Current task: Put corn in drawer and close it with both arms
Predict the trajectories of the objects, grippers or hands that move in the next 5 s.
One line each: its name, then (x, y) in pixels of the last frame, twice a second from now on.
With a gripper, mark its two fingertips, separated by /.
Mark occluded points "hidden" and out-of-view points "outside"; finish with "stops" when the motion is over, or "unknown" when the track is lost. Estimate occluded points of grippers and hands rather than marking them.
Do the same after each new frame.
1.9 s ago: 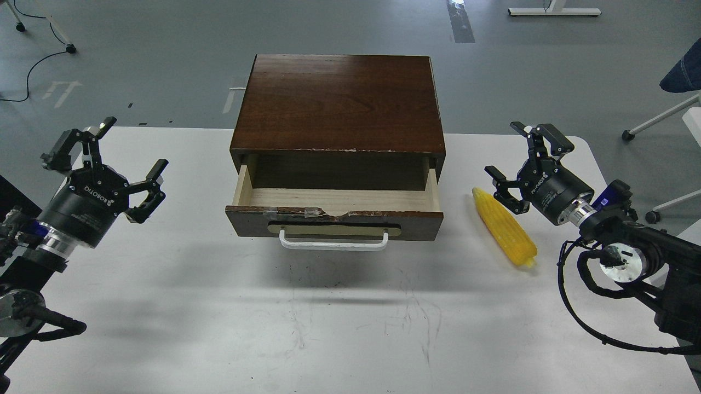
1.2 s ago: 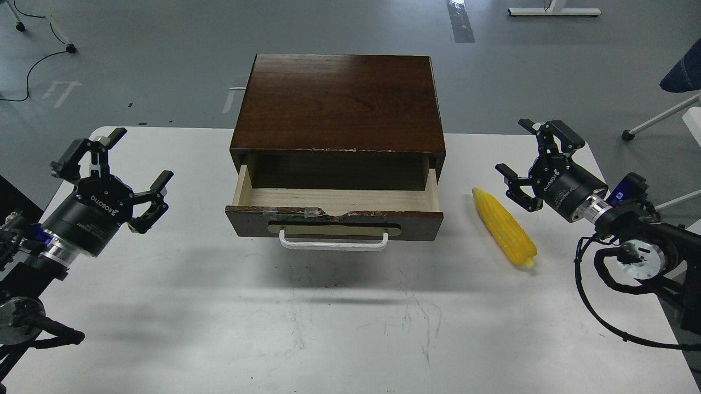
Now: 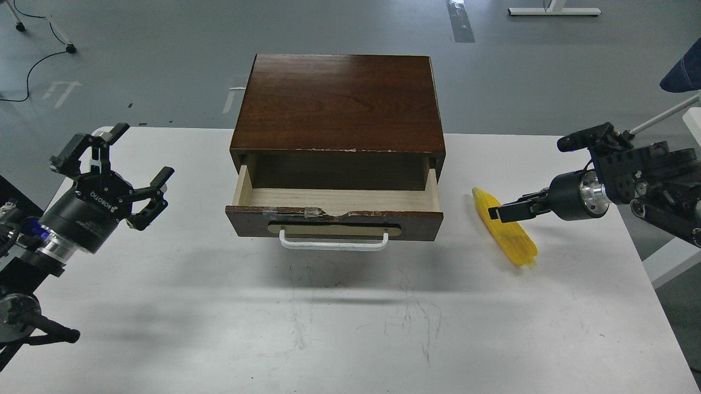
yellow corn cob: (505, 228) (502, 219) (498, 210) (466, 143) (413, 155) (360, 167) (351, 176) (359, 181) stops
robot's left gripper: (116, 121)/(162, 161) (115, 121)/(160, 161) (116, 121)/(160, 161) (113, 119)/(158, 160) (110, 115)/(156, 156) (109, 115)/(155, 156) (108, 114)/(154, 155) (70, 89)/(125, 131) (189, 25)/(219, 63) (378, 195)/(378, 195) (371, 289)/(371, 289)
robot's right gripper: (492, 217)/(524, 205) (494, 235)/(524, 223) (500, 241)/(503, 240) (444, 74)/(448, 73) (374, 165)/(377, 159) (365, 197)/(372, 164) (358, 190)/(372, 145) (440, 42)/(457, 70) (524, 109)/(509, 149) (524, 130)/(510, 168) (525, 135)/(512, 173)

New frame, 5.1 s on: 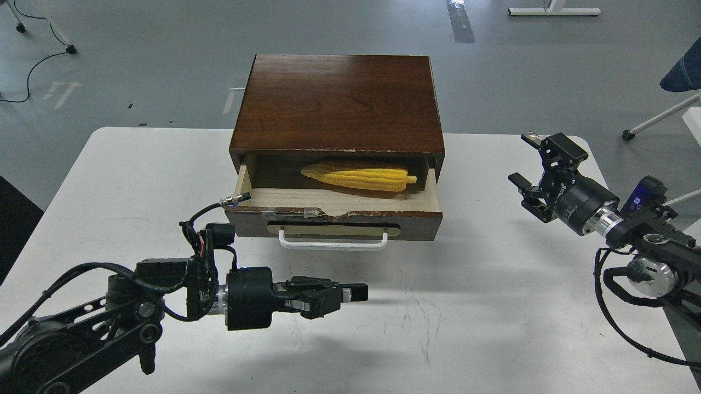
yellow corn cob: (358, 176) (358, 176) (358, 176) (357, 174) (357, 169) (357, 163) (357, 158) hidden hidden hidden hidden
wooden drawer with white handle: (334, 201) (334, 201) (334, 201) (333, 200) (333, 194) (334, 188) (334, 180) (335, 173) (335, 168) (335, 164) (336, 162)
robot's left gripper: (365, 286)/(365, 286) (345, 248)/(345, 248) (337, 251)/(337, 251) (332, 247)/(332, 247) (326, 239)/(326, 239) (324, 233)/(324, 233) (316, 216)/(316, 216) (314, 208)/(314, 208) (313, 201)/(313, 201) (310, 193)/(310, 193) (307, 188)/(307, 188)
robot's right gripper: (525, 137)/(512, 174) (519, 140)/(505, 178) (518, 143)/(505, 180) (514, 144)/(501, 181) (514, 151)/(501, 188) (508, 157)/(495, 194) (507, 159)/(494, 196) stops

